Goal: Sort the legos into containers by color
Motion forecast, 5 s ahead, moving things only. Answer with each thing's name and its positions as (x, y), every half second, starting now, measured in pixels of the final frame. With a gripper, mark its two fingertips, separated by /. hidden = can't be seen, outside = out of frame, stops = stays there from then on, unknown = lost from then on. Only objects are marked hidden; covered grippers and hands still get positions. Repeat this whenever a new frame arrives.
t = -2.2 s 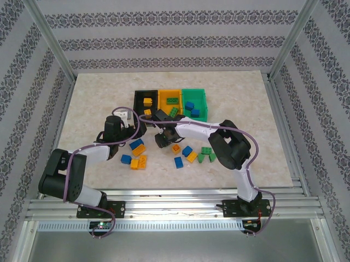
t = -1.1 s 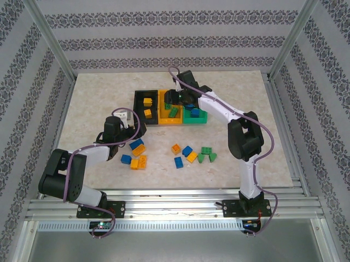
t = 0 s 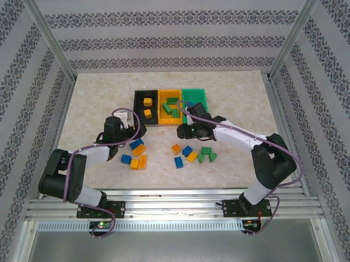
square blue brick: (187, 151) (187, 151) (187, 151) hidden hidden hidden hidden hidden hidden (196, 107) (197, 107)
robot's right gripper: (179, 133)/(186, 132) (194, 143)/(201, 143) (186, 147)/(194, 146) (183, 150)/(191, 147) (180, 150)/(189, 146) (182, 152)/(191, 148) (180, 150)/(186, 147) (189, 127)/(196, 126) (193, 103)/(199, 104) (194, 103)/(201, 104) (202, 120)/(209, 120)

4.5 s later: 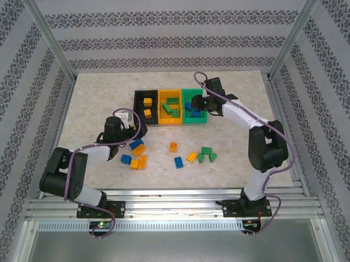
square orange brick: (173, 147) hidden hidden hidden hidden hidden hidden (153, 158) (152, 162) stops
robot's left gripper: (135, 127)/(145, 126) (136, 126)/(146, 125) (140, 129)/(150, 129) (167, 142)/(178, 146) (169, 144)/(179, 148) (169, 144)/(175, 146) (150, 114)/(157, 115) (145, 100)/(154, 100) (158, 144)/(167, 149) (150, 157)/(159, 164) (148, 155)/(156, 162)
robot's right gripper: (194, 103)/(201, 104) (202, 120)/(209, 120) (208, 130)/(216, 130) stops

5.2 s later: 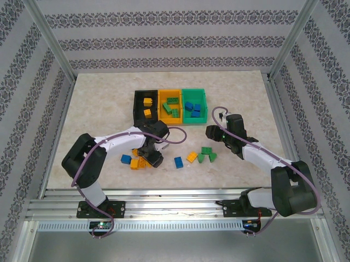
square orange brick: (150, 162) (152, 161) hidden (146, 106) hidden hidden (143, 111) (143, 111) (143, 111) (143, 111) hidden
robot's left gripper: (149, 158)/(156, 164) (152, 157)/(156, 160) (155, 126)/(159, 128) (144, 95)/(153, 97) (144, 109)/(154, 111) (138, 130)/(149, 133) (128, 138)/(146, 140) (128, 150)/(145, 142) (132, 147)/(143, 140) (132, 135)/(142, 129) (162, 99)/(173, 96)

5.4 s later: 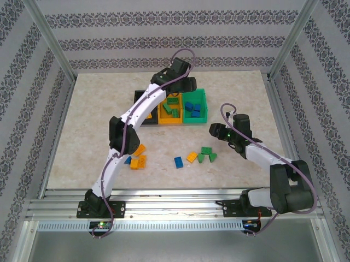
long orange brick: (139, 150) (139, 150) (139, 150) (139, 150) (139, 150) (139, 150) (139, 149) (141, 140) (142, 133) hidden (141, 104)
robot's left gripper: (180, 87)/(191, 85) (182, 94)/(195, 93) (179, 98)/(197, 99) (166, 101)/(185, 103) (157, 121)/(175, 124) (143, 139)/(161, 141) (130, 148)/(144, 151) (136, 150)/(142, 151) (140, 125)/(145, 126) (139, 105)/(151, 106) (134, 127)/(146, 129)

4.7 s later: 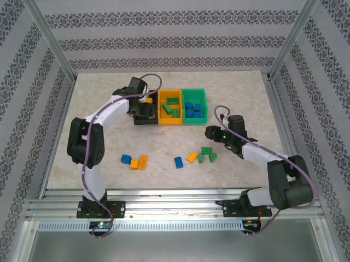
long orange brick: (143, 162) (143, 162) (144, 159) (145, 158) (147, 157) (148, 131) hidden (151, 110) stops
robot's left gripper: (138, 111)/(150, 113) (139, 142)/(150, 144) (140, 157)/(150, 161) (137, 157)/(148, 161) (141, 160)/(149, 163) (152, 129)/(158, 130) (146, 97)/(157, 99) (135, 118)/(146, 121) (130, 138)/(141, 140) (131, 157)/(142, 160) (130, 167)/(142, 166)

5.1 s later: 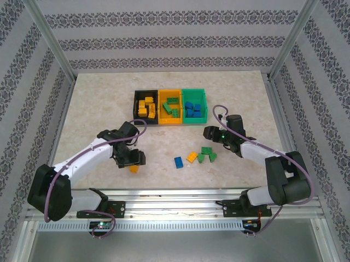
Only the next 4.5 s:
square orange brick: (134, 167) (134, 167) (138, 166) hidden hidden hidden hidden hidden (149, 103) (149, 103)
robot's left gripper: (131, 165)/(142, 164) (130, 170)/(141, 168) (137, 169)/(144, 168) (145, 159)/(150, 158) (160, 129)/(165, 129) (159, 100)/(164, 101) (145, 98)/(155, 100) (157, 110)/(166, 112) (176, 138)/(184, 143) (187, 149)/(193, 158)
robot's right gripper: (204, 131)/(211, 133) (204, 131)/(211, 133) (204, 131)/(211, 133) (204, 131)/(211, 133) (204, 131)/(211, 133) (204, 131)/(211, 133) (204, 131)/(211, 133) (204, 131)/(211, 133) (211, 126)/(218, 129) (211, 126)/(217, 129)

